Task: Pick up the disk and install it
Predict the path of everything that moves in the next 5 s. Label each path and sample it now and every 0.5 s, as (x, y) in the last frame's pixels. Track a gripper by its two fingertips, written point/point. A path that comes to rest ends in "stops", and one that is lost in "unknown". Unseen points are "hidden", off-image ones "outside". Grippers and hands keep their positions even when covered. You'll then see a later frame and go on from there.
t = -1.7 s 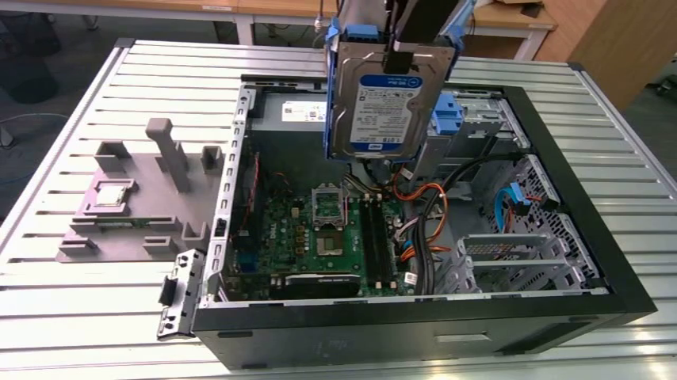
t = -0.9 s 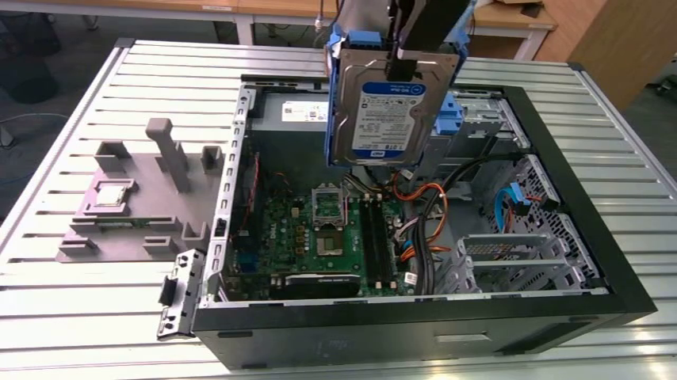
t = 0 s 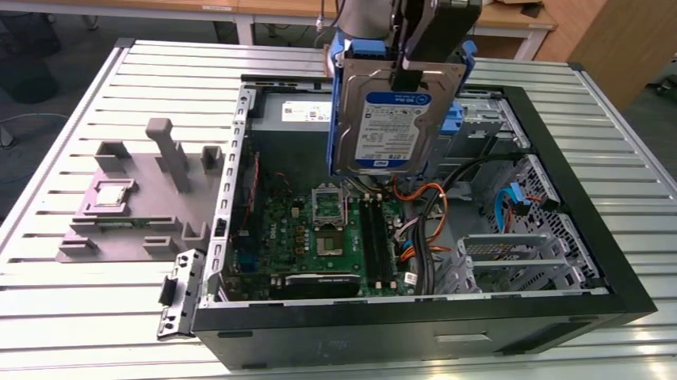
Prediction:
hard disk in blue caddy: (396, 112) (398, 116) (400, 121) (402, 126) (404, 130) (405, 134) (407, 137) (408, 141) (410, 144) (413, 147) (415, 149)
black robot gripper: (405, 89)/(402, 76) (408, 94)/(404, 81) (410, 99)/(406, 86) (413, 104)/(408, 91) (414, 109)/(410, 95) (416, 114)/(411, 100) (417, 119)/(413, 104) (419, 123)/(415, 109) (422, 126)/(417, 112) (424, 129)/(420, 115) (427, 132)/(423, 117)

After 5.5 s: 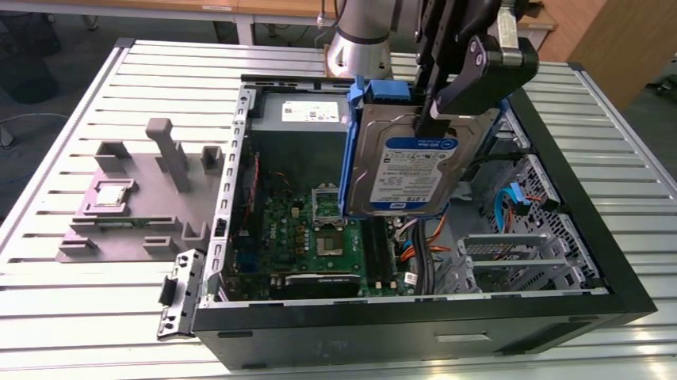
hard disk in blue caddy: (417, 152) (419, 153) (422, 154) (425, 155) (427, 156) (429, 157) (431, 157) (432, 158) stops
black robot gripper: (429, 135)/(425, 120) (433, 136)/(428, 121) (436, 137)/(431, 123) (439, 138)/(434, 124) (442, 139)/(436, 124) (444, 140)/(439, 125) (446, 140)/(441, 126) (448, 141)/(442, 126) stops

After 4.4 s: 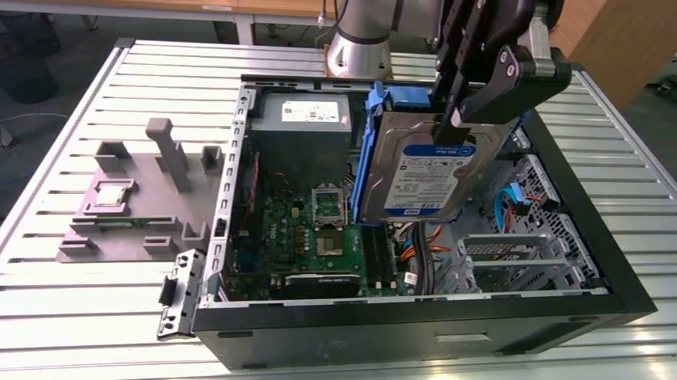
hard disk in blue caddy: (434, 159) (436, 159) (438, 159) (441, 159) (443, 159) (446, 159) (450, 160) (455, 160) (456, 160) (459, 160) (462, 160)
black robot gripper: (450, 142)/(444, 128) (452, 143)/(447, 128) (454, 143)/(449, 128) (457, 143)/(451, 129) (459, 144)/(454, 129) (463, 144)/(457, 129) (468, 144)/(462, 129) (473, 145)/(467, 130) (475, 145)/(469, 130) (478, 145)/(472, 130) (481, 145)/(475, 130)

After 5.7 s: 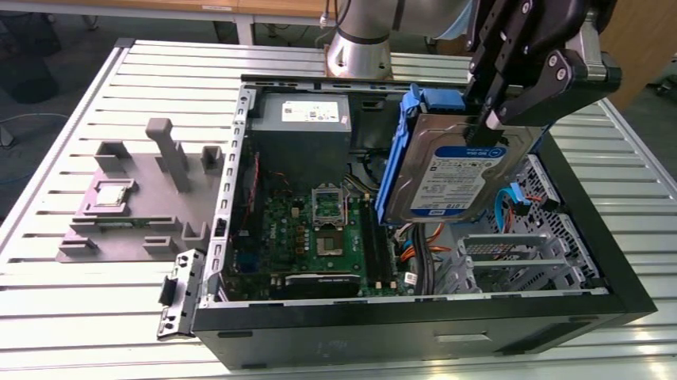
hard disk in blue caddy: (462, 160) (469, 160) (475, 160) (481, 160) (490, 163) (499, 166) (509, 169) (518, 172) (529, 175) (544, 176) (556, 179)
black robot gripper: (482, 145)/(476, 130) (489, 145)/(483, 130) (496, 145)/(489, 130) (502, 146)/(496, 131) (513, 149)/(506, 134) (525, 153)/(518, 138) (538, 157)/(529, 142) (549, 161)/(540, 146) (560, 164)/(551, 149) (578, 165)/(569, 151) (594, 169)/(584, 154)

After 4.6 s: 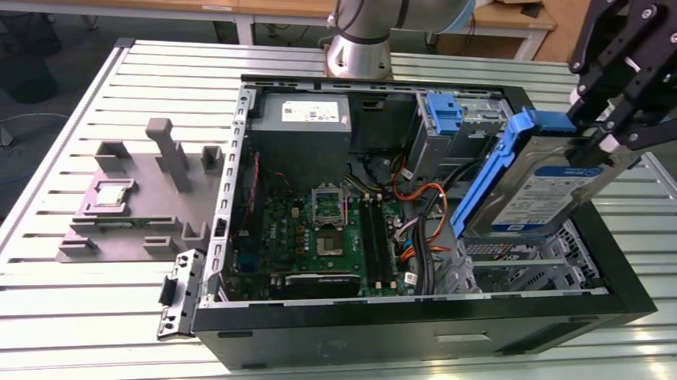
hard disk in blue caddy: (547, 176) (558, 180) (564, 185) (564, 190) (562, 194) (561, 196) (560, 198) (559, 199) stops
black robot gripper: (582, 166)/(572, 151) (597, 170)/(586, 155) (604, 176)/(593, 161) (604, 181)/(593, 167) (601, 186)/(591, 171) (600, 188)/(589, 173) (598, 190)/(588, 175) (597, 191)/(587, 177) stops

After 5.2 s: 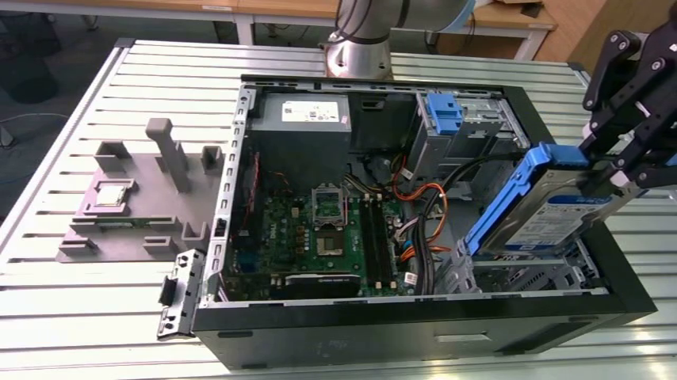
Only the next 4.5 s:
hard disk in blue caddy: (555, 203) (554, 204) (552, 205) (550, 208) (547, 211) (546, 212) (542, 216) (538, 221) (535, 224) (532, 228)
black robot gripper: (592, 195)/(582, 180) (590, 197)/(580, 183) (588, 200)/(577, 185) (584, 203)/(574, 188) (580, 207)/(570, 192) (579, 208)/(569, 193) (573, 213)/(564, 199) (567, 218)/(559, 205) (562, 223)/(553, 210) (556, 228)/(548, 214)

